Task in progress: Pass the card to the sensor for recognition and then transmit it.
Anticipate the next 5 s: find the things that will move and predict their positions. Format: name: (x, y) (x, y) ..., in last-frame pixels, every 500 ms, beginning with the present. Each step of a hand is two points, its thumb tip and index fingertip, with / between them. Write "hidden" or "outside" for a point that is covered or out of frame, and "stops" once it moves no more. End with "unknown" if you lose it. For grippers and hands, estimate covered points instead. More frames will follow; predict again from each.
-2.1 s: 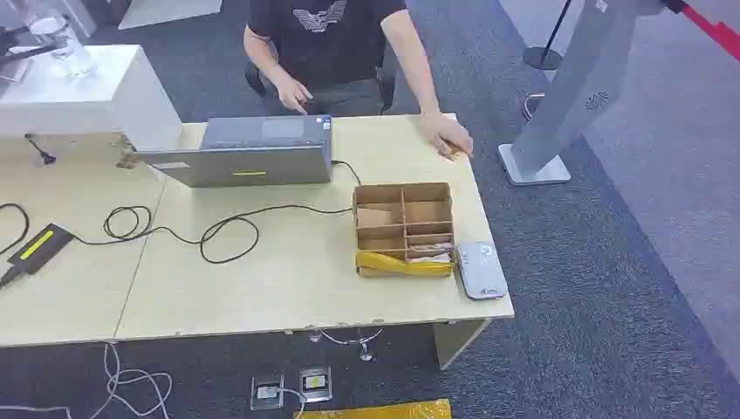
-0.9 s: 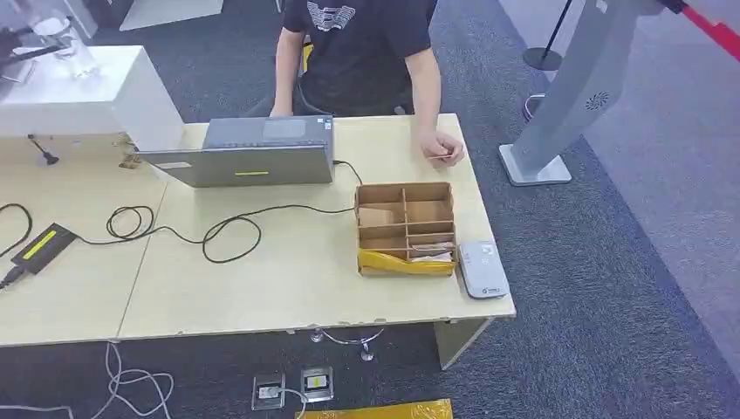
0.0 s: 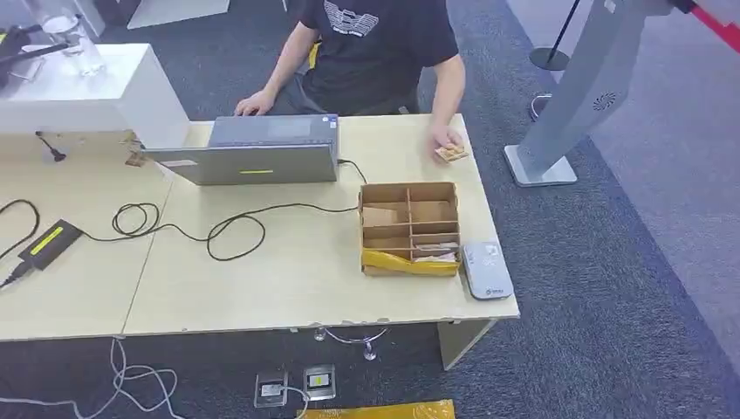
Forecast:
orange patterned card: (452, 153) (466, 135) (480, 117) (494, 98) (512, 118) (524, 125) (527, 127) (541, 151) (564, 183) (559, 211) (530, 227)
human hand on the right: (450, 145)/(442, 153) (462, 128)/(456, 138) (474, 111)/(471, 123) (487, 95)/(486, 108) (510, 114)/(505, 129) (522, 122)/(515, 137) (479, 116)/(474, 131) (410, 129)/(410, 142) (392, 148)/(398, 157) (386, 151)/(391, 160) (385, 153)/(390, 161)
five-fingered robot hand: outside outside outside (542, 113)/(567, 50) (536, 121)/(544, 65) (532, 125)/(532, 89) (530, 131)/(531, 118) (540, 155)/(540, 141) (562, 187)/(562, 174) (559, 214)/(559, 201) (530, 231)/(530, 218)

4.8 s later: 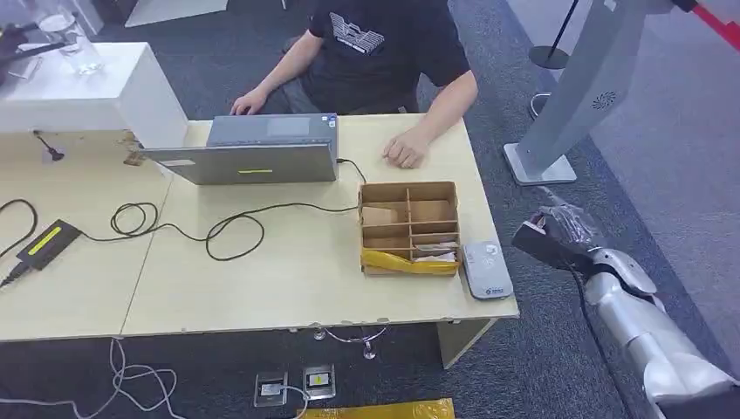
orange patterned card: (540, 225) (519, 233) (511, 245) (508, 248) (526, 184) (476, 159) (425, 133) (403, 136) (380, 139) (371, 141) (371, 142)
human hand on the left: (253, 113)/(239, 116) (253, 113)/(239, 116) (252, 113)/(238, 116) (252, 113)/(238, 116) (253, 113)/(239, 116) (254, 113)/(240, 116) (254, 113)/(240, 116) (256, 68)/(240, 69) (258, 22)/(240, 22) outside outside
human hand on the right: (385, 153)/(390, 161) (385, 153)/(389, 161) (383, 153)/(387, 161) (383, 153)/(387, 161) (384, 153)/(388, 161) (388, 142)/(394, 152) (393, 131)/(400, 142) (384, 133)/(389, 143) (375, 136)/(379, 144) (370, 139)/(373, 147) (368, 140)/(370, 148)
five-fingered robot hand: (540, 228)/(540, 215) (519, 236)/(518, 223) (512, 248)/(511, 235) (509, 250)/(508, 237) (525, 189)/(523, 176) (476, 166)/(472, 152) (427, 142)/(421, 128) (434, 153)/(431, 125) (442, 164)/(441, 122) (467, 188)/(468, 129) (484, 219)/(487, 152)

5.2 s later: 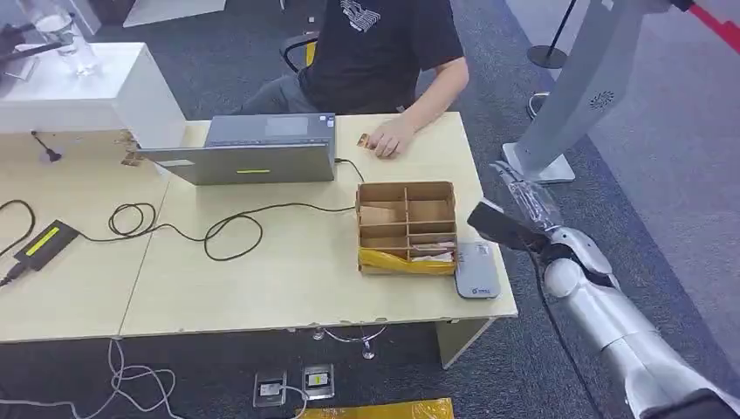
five-fingered robot hand: (486, 231)/(490, 164) (484, 247)/(494, 179) (474, 255)/(483, 190) (464, 264)/(471, 201) (451, 272)/(458, 209) (437, 277)/(440, 214) (432, 282)/(422, 220) (428, 283)/(418, 221) (432, 273)/(431, 208) (429, 267)/(430, 200) (423, 268)/(423, 200)

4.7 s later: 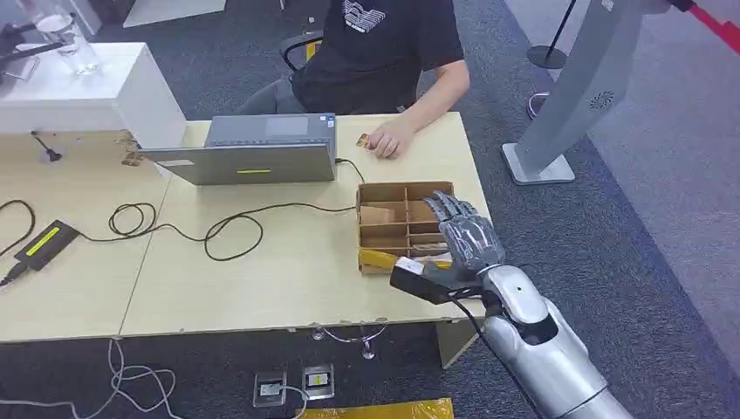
tan printed card: (432, 247) (432, 247) (432, 247) (432, 247) (432, 247) (432, 248) (430, 250) (451, 211) (477, 162) (498, 135) (488, 105)
human hand on the left: outside outside (296, 110)/(286, 112) (279, 113)/(267, 118) (270, 116)/(256, 122) stops
human hand on the right: (368, 140)/(369, 148) (369, 140)/(370, 148) (369, 140)/(370, 148) (368, 140)/(369, 148) (366, 140)/(368, 148) (366, 140)/(368, 148) (367, 140)/(369, 148) (370, 134)/(371, 143) (372, 125)/(374, 136) (399, 95)/(406, 108) (458, 89)/(481, 105)
five-fingered robot hand: (425, 266)/(425, 199) (422, 269)/(422, 201) (422, 270)/(422, 205) (423, 272)/(423, 208) (427, 266)/(424, 214) (431, 260)/(427, 225) (434, 256)/(431, 236) (460, 214)/(456, 198) (491, 163)/(488, 147) (518, 133)/(513, 119) (503, 102)/(509, 87)

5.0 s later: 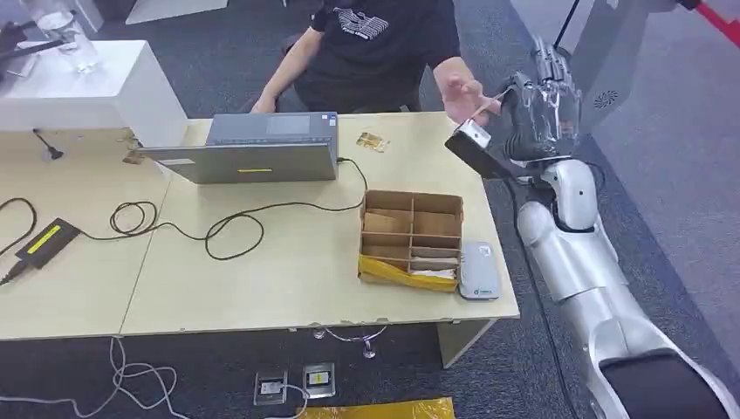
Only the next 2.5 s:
tan printed card: (488, 105) (468, 118) (427, 119) (372, 139) stops
human hand on the right: (458, 89)/(481, 105) (458, 115)/(465, 127) (436, 110)/(436, 122) (373, 138)/(373, 146) stops
five-fingered robot hand: (503, 102)/(509, 87) (483, 115)/(482, 104) (474, 156)/(486, 110) (479, 163)/(497, 93) (635, 172)/(711, 116) outside

